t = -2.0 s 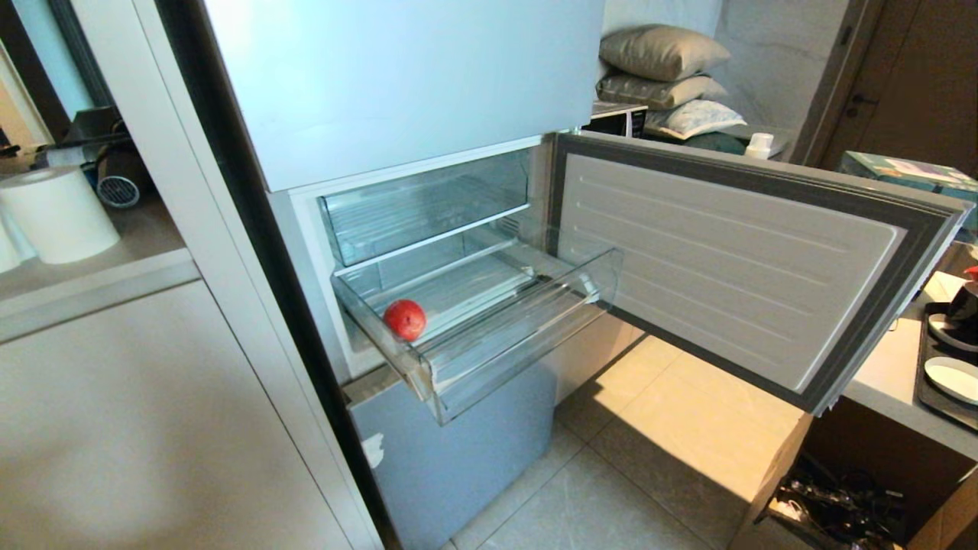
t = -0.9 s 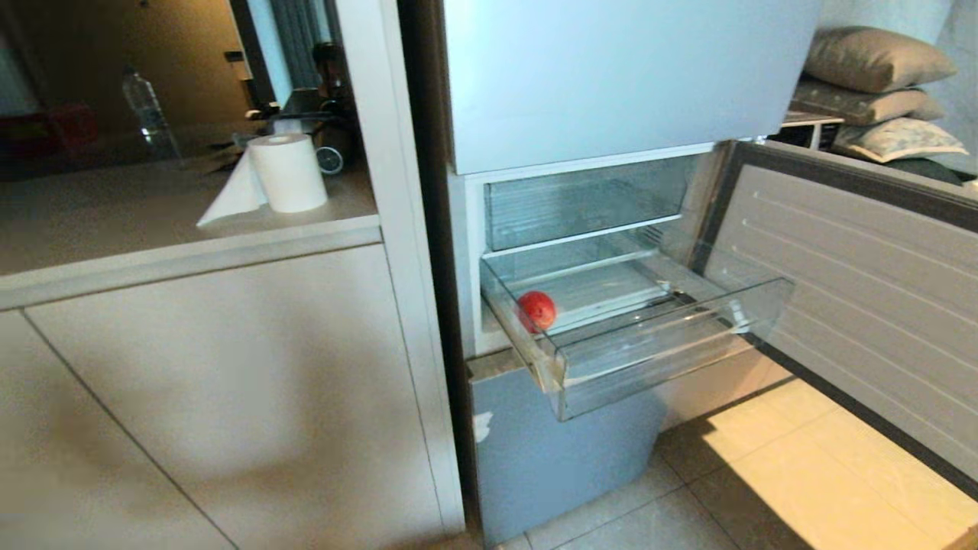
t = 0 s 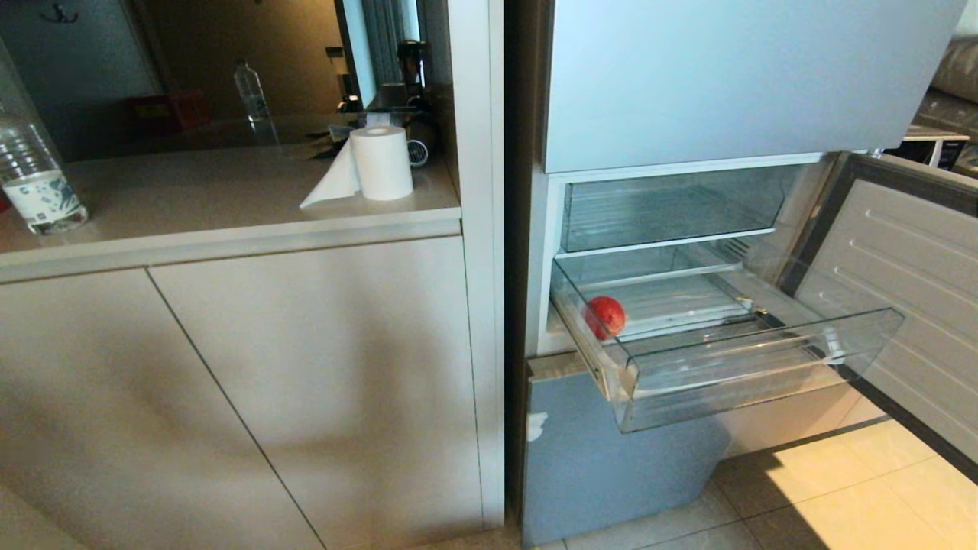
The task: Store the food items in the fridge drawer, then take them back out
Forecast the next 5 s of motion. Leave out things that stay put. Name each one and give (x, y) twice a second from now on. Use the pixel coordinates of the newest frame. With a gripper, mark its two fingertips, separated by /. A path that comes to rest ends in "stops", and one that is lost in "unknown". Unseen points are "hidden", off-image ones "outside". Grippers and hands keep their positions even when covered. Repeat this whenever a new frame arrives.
red apple: (605, 318) (605, 318) (605, 318) (608, 327) (616, 350) (623, 373) stops
clear plastic fridge drawer: (706, 335) (706, 335) (706, 335) (715, 347) (734, 378) (752, 408) stops
silver fridge door: (940, 309) (940, 309) (940, 309) (945, 317) (953, 334) (960, 350) stops
right gripper: outside outside outside outside outside outside outside (716, 354)/(723, 360) (649, 354)/(657, 365) (616, 353)/(626, 385) (611, 357)/(621, 386)

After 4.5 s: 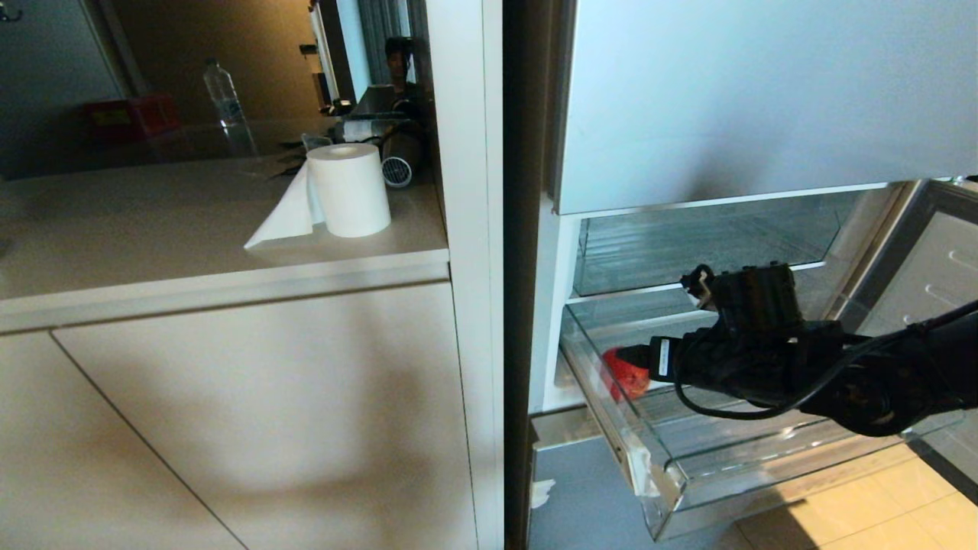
red apple: (623, 373) (623, 373) (623, 373) (626, 370) (632, 361) (664, 347) (782, 338) (871, 338) hidden hidden hidden
clear plastic fridge drawer: (752, 408) (752, 408) (752, 408) (752, 408) (752, 408) (752, 408) (752, 408) (752, 408) (745, 406) (695, 394) (645, 382)
silver fridge door: (960, 350) (960, 350) (960, 350) (960, 350) (960, 350) (960, 350) (960, 350) (960, 350) (956, 349) (929, 339) (901, 329)
right gripper: (616, 353)/(627, 385) (611, 356)/(621, 386) (607, 360)/(616, 387) (604, 360)/(614, 385) (607, 354)/(616, 377) (633, 342)/(643, 365) (740, 329)/(742, 356) (821, 325)/(816, 354) outside outside outside

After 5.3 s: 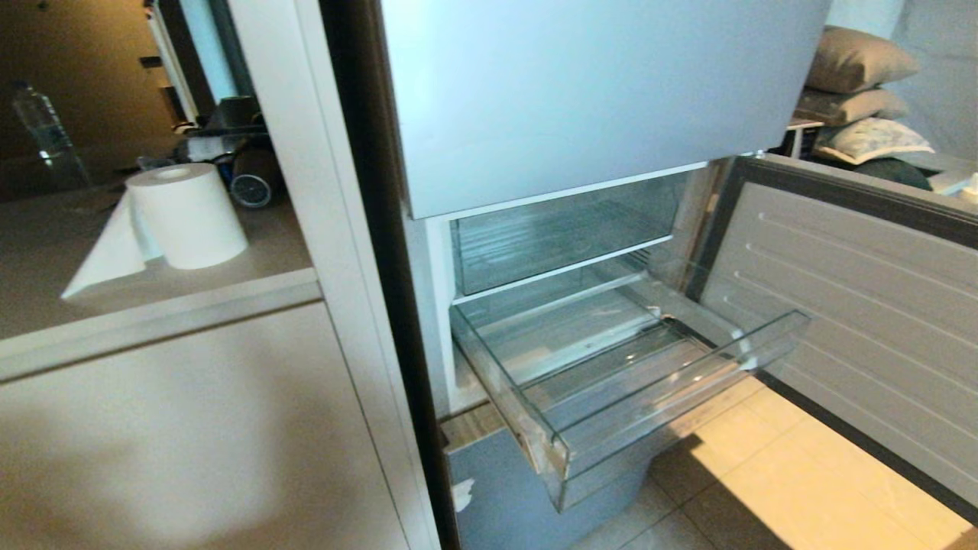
clear plastic fridge drawer: (611, 374) (560, 373) (508, 371) (474, 370) stops
silver fridge door: (883, 322) (836, 309) (789, 296) (758, 287) stops

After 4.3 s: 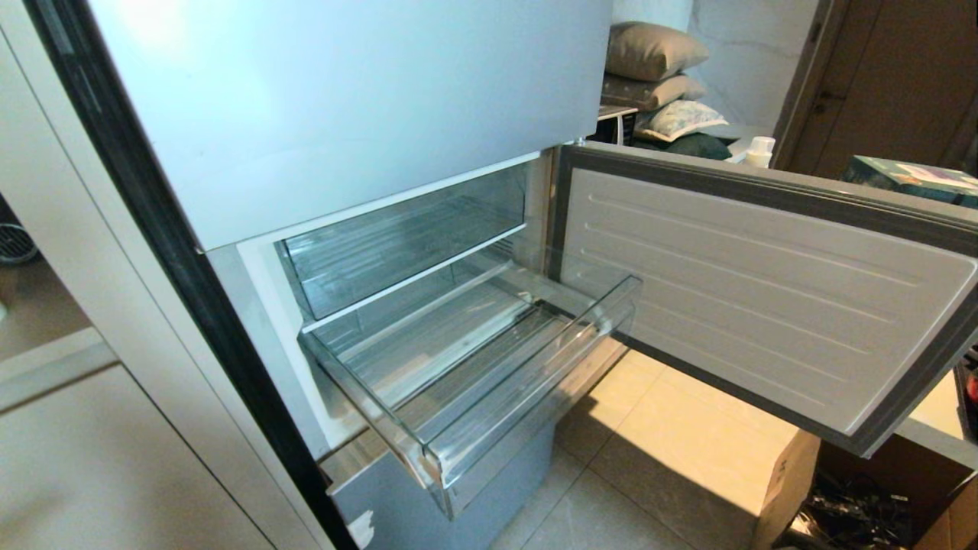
clear plastic fridge drawer: (474, 370) (474, 370) (474, 370) (474, 370) (474, 370) (474, 370) (474, 370) (474, 370) (462, 357) (444, 338) (426, 319)
right gripper: outside outside outside outside outside outside (758, 328)/(761, 333) (643, 347)/(647, 352) (582, 352)/(585, 357) (568, 346)/(571, 351) (553, 341)/(556, 345)

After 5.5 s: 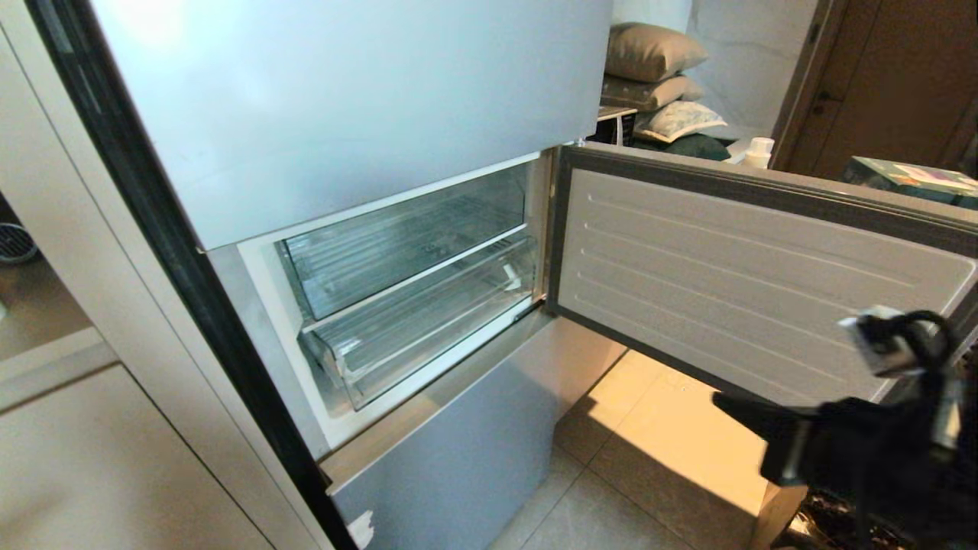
red apple: hidden hidden hidden hidden hidden (966, 356) (950, 340) (933, 323) stops
clear plastic fridge drawer: (426, 319) (426, 319) (426, 319) (426, 319) (427, 316) (436, 291) (441, 280) (446, 270) stops
silver fridge door: (758, 287) (758, 287) (758, 287) (758, 287) (756, 284) (742, 262) (730, 251) (719, 241) stops

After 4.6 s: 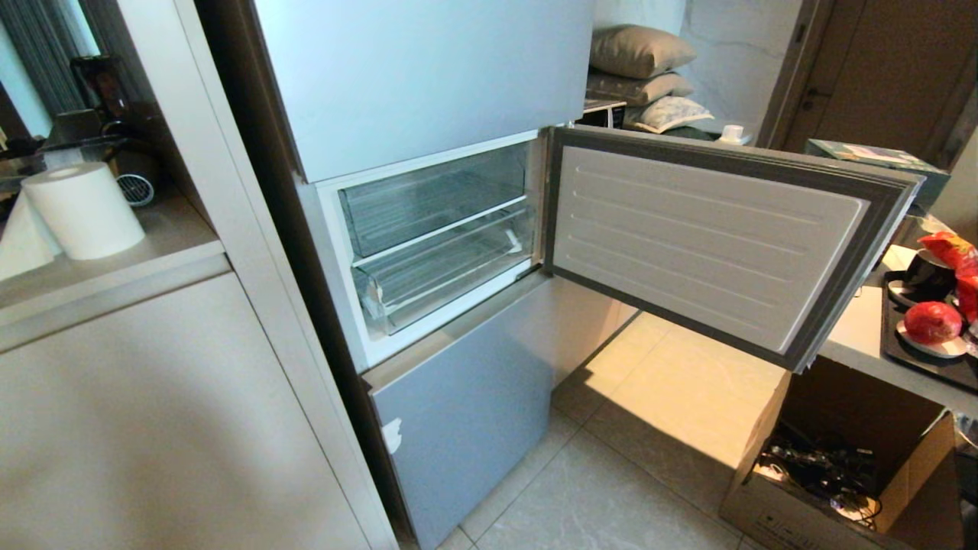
silver fridge door: (718, 240) (718, 240) (719, 241) (717, 248) (701, 262) (675, 275) (642, 281) (603, 284) (509, 278) (454, 251) (451, 249)
right gripper: outside outside (892, 242)/(895, 246) (880, 247)/(883, 252) (909, 233)/(912, 237) (929, 210)/(932, 215) (789, 241)/(792, 246) (662, 227)/(665, 231) (520, 217)/(523, 221) (455, 237)/(458, 242) (523, 246)/(526, 251)

